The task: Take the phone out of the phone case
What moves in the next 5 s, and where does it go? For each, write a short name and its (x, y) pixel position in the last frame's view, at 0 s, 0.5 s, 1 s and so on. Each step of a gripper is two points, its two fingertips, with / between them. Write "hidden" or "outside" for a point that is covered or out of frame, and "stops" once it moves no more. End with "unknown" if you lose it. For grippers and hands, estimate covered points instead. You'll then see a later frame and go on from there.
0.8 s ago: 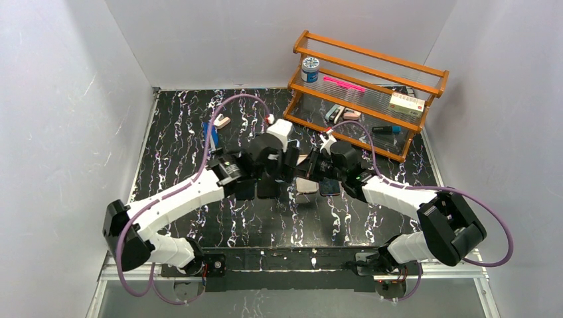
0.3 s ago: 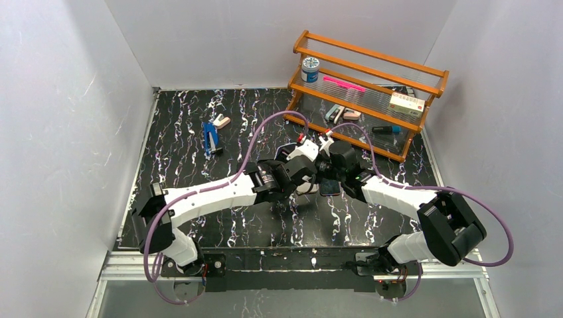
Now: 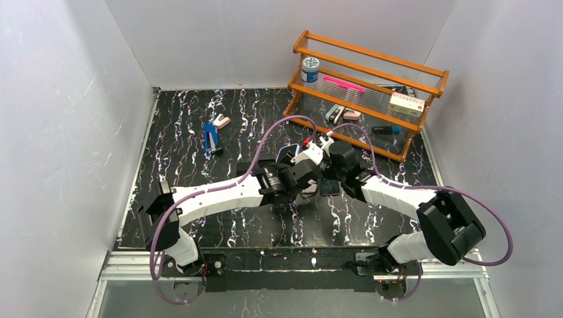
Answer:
light blue phone case: (288, 157) (289, 157) (296, 150) (307, 138) (294, 131) (283, 130) (278, 132) (275, 133) (278, 139) (275, 140) (271, 141)
dark phone with purple edge: (287, 158) (287, 158) (288, 162) (283, 168) (257, 147) (252, 141) stops
robot's left gripper: (281, 170)/(288, 174) (281, 172)/(282, 173) (284, 181)/(284, 181) (274, 183)/(274, 183) (255, 153)/(255, 153) (253, 142)/(253, 142) (250, 149)/(252, 150) (248, 151)/(257, 156) (247, 147)/(266, 153) (230, 141)/(252, 136) (209, 135)/(233, 125)
robot's right gripper: (288, 173)/(289, 174) (289, 172)/(290, 172) (293, 168)/(294, 169) (308, 151)/(309, 151) (297, 147)/(298, 148) (287, 143)/(288, 143) (283, 143)/(284, 143) (280, 144)/(281, 145) (279, 146)/(280, 147) (276, 149)/(279, 150) (269, 151)/(276, 153)

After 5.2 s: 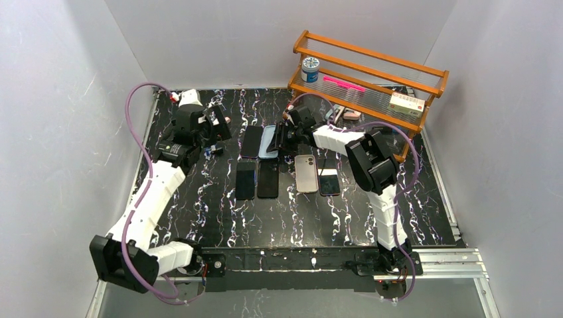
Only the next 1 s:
robot's left gripper: (203, 136)/(227, 126) (186, 145)/(212, 136) (143, 157)/(171, 142)
robot's right gripper: (268, 150)/(277, 153) (286, 151)/(307, 155) (362, 129)/(389, 136)

